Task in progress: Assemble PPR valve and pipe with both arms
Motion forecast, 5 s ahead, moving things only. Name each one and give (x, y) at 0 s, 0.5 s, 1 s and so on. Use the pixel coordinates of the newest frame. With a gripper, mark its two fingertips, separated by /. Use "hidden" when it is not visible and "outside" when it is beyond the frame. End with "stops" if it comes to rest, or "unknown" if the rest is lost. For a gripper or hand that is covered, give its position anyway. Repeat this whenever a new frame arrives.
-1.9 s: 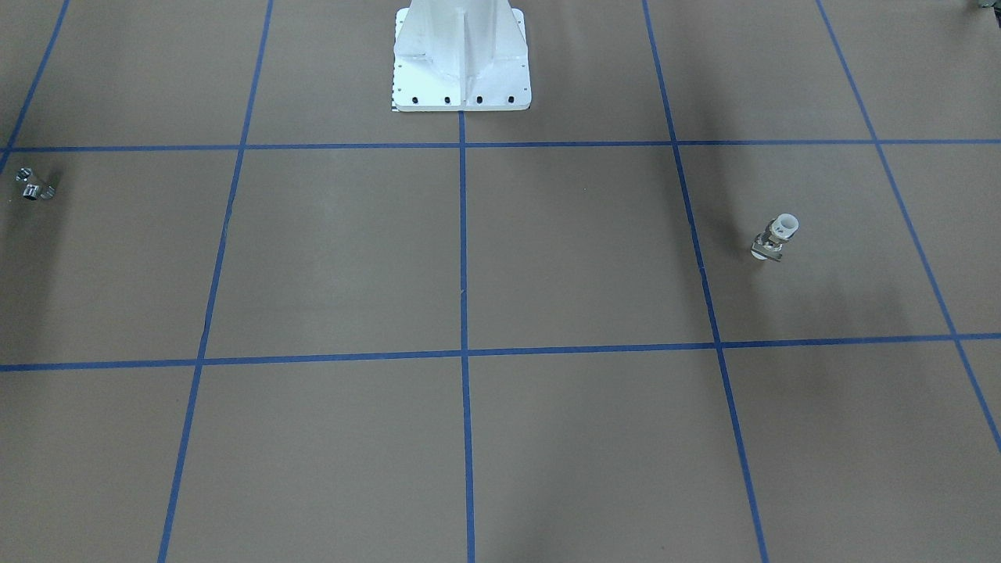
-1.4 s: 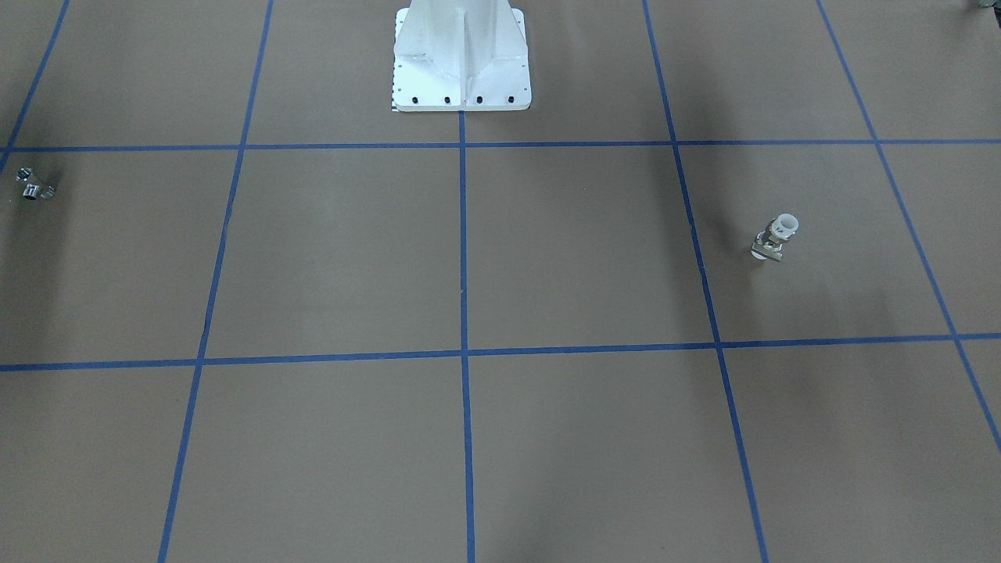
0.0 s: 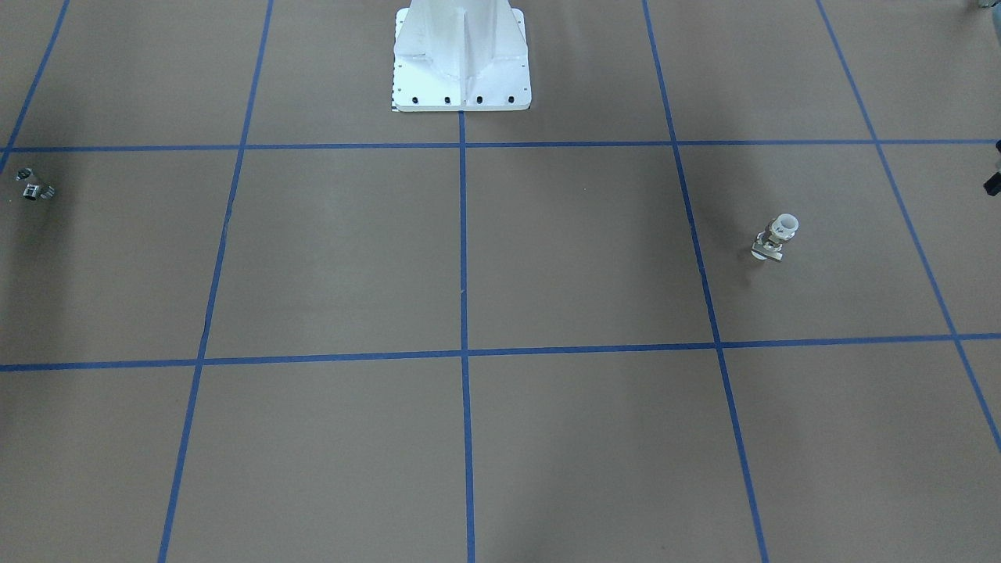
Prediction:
white PPR valve: (774, 238) (774, 238) (774, 238) (774, 238) (774, 238) (774, 238) (774, 238) (771, 235) (764, 230) (757, 224) (682, 224)
robot's left gripper: outside/(990, 191) (928, 234)/(870, 208) (858, 244)/(802, 228) (818, 240)/(764, 225) (802, 237)/(750, 222) (800, 237)/(751, 222) (797, 237)/(752, 224) (796, 238)/(755, 226) (786, 237)/(760, 229) (772, 226)/(745, 217) (735, 235)/(708, 229)

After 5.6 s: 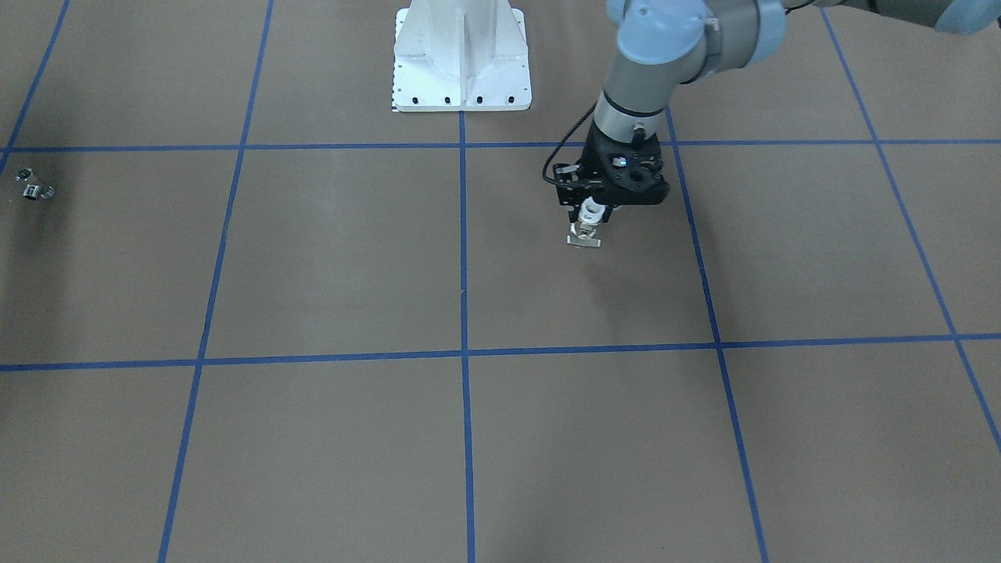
white PPR valve: (586, 224) (532, 228) (478, 232) (467, 232) stops
robot's left gripper: (601, 222)/(573, 222) (501, 231)/(473, 234) (483, 232)/(456, 236) (478, 226)/(449, 230) (483, 217)/(434, 221) (538, 172)/(478, 170) (740, 177)/(671, 165) outside/(973, 183) outside stops
robot's right gripper: outside outside outside outside outside outside outside outside outside (28, 185)/outside (53, 186)/outside

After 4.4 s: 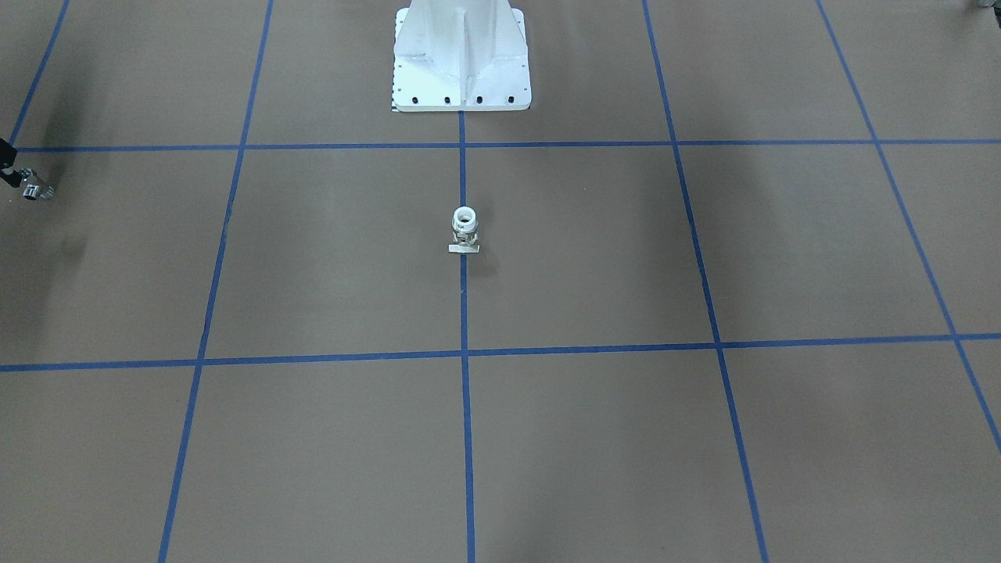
chrome pipe fitting: (34, 185) (34, 185) (34, 185) (34, 185) (34, 185) (36, 186) (57, 209) (78, 232) (105, 252) (226, 233) (348, 213)
robot's right gripper: (18, 186)/outside (48, 186)/outside (54, 181)/outside (51, 177)/(2, 185) (53, 181)/(14, 188) (46, 186)/(27, 189) (51, 190)/(35, 193) (76, 222)/(59, 226) (111, 251)/(93, 255) (209, 250)/(190, 252) (384, 217)/(365, 215)

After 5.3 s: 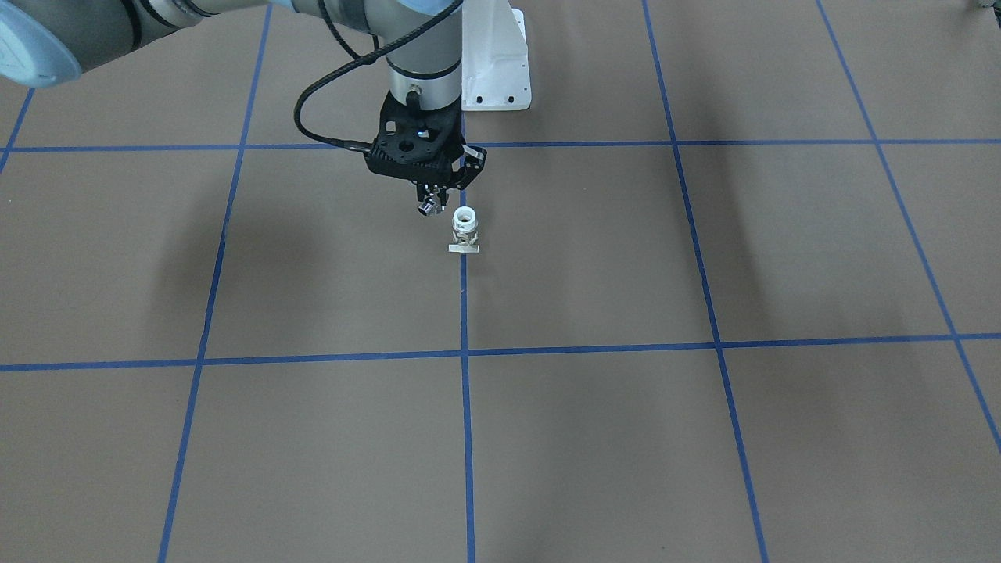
chrome pipe fitting: (430, 200) (449, 195) (466, 191) (461, 197) (461, 197) (464, 199) (466, 202) stops
robot's right gripper: (442, 202)/(424, 199) (476, 190)/(459, 188) (476, 198)/(459, 195) (472, 202)/(455, 200) (472, 203)/(455, 201) (472, 205)/(455, 203) (475, 208)/(459, 206) (473, 215)/(456, 213) (476, 216)/(451, 213) (493, 212)/(435, 206) (459, 238)/(392, 235)

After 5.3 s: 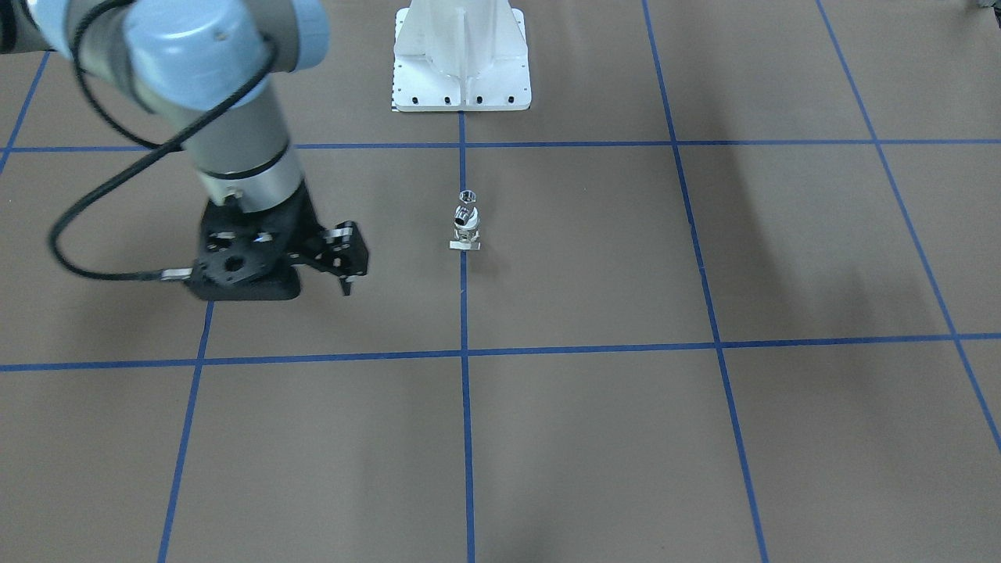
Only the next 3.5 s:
robot's right gripper: (348, 288)/(271, 289) (102, 329)/(10, 344) outside outside outside outside stops

